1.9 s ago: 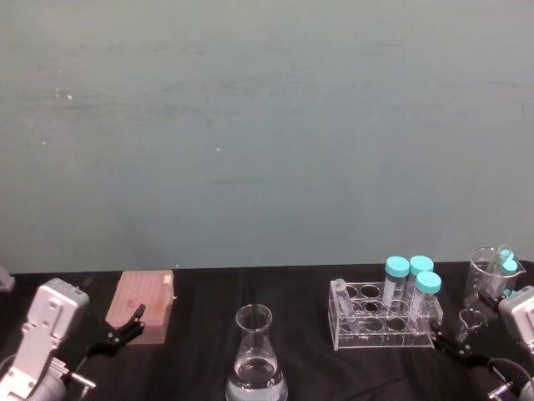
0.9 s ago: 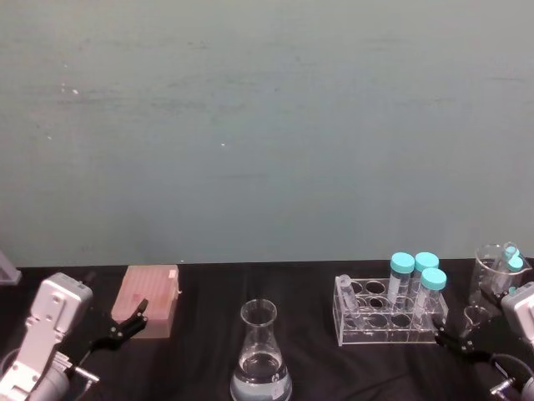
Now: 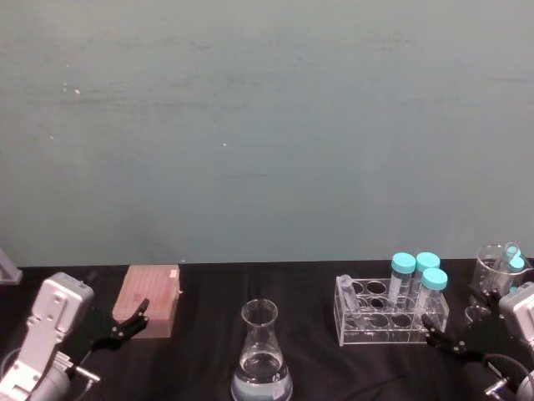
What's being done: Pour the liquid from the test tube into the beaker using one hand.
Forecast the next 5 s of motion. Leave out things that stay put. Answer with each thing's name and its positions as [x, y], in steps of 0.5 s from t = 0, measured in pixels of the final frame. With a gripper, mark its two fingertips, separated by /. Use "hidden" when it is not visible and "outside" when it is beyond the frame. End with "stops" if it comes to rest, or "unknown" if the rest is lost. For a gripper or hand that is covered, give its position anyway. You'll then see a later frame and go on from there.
right gripper: [424, 317]/[471, 287] [381, 309]/[424, 273] [355, 297]/[395, 257] [338, 292]/[376, 255] [327, 300]/[363, 261] [324, 301]/[359, 264] [326, 299]/[356, 267] [329, 296]/[353, 271] [334, 293]/[351, 276] [336, 289]/[349, 280] [334, 289]/[348, 279]

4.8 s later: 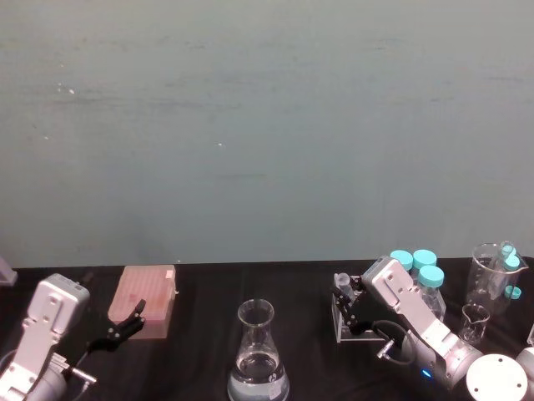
clear uncapped test tube: [350, 300] [352, 301] [353, 298] [354, 296] [355, 285] [344, 268] [323, 262] [305, 270] [299, 274] [293, 276] [288, 277]
right gripper: [333, 288]/[347, 279] [336, 289]/[350, 280] [337, 286]/[352, 278] [338, 283]/[355, 276] [338, 272]/[357, 266] [326, 255]/[344, 248] [300, 253]/[313, 240] [279, 267]/[286, 252] [277, 276]/[279, 260] [276, 284]/[271, 267] [275, 288]/[267, 271]

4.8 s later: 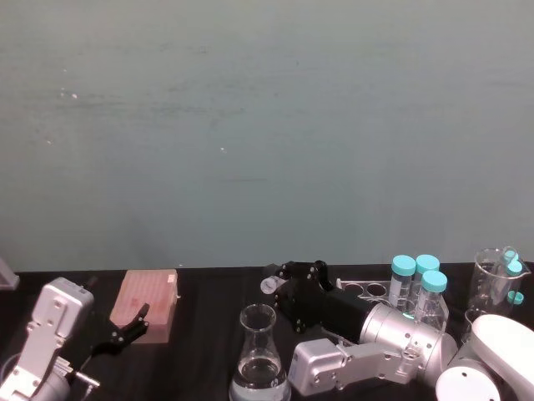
clear uncapped test tube: [289, 277] [287, 277] [285, 276] [283, 276] [283, 267] [282, 266] [282, 265] [280, 265] [301, 252] [339, 229] [361, 241]
right gripper: [275, 288]/[267, 271] [275, 289]/[267, 272] [275, 289]/[267, 272] [275, 289]/[267, 273] [276, 282]/[266, 267] [276, 280]/[266, 267] [276, 279]/[265, 267] [274, 280]/[263, 269] [292, 259]/[290, 251] [325, 224]/[338, 218] [348, 229]/[367, 226]

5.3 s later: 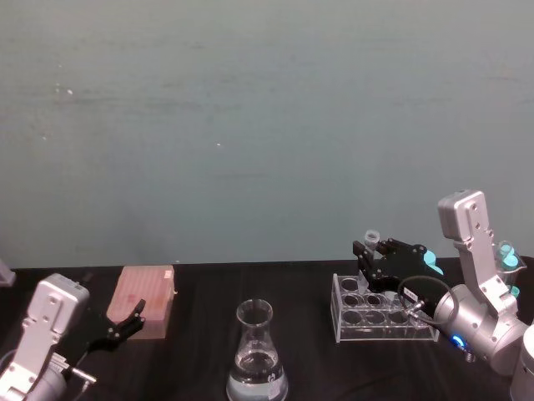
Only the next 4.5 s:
clear uncapped test tube: [367, 261] [364, 270] [361, 274] [358, 277] [357, 282] [359, 289] [358, 295] [356, 301] stops
right gripper: [356, 246]/[376, 244] [353, 256]/[372, 254] [349, 261]/[368, 258] [346, 263]/[365, 260] [345, 268]/[365, 264] [347, 277]/[366, 273] [346, 283]/[365, 279] [341, 286]/[365, 272] [334, 290]/[368, 264] [332, 291]/[370, 262]

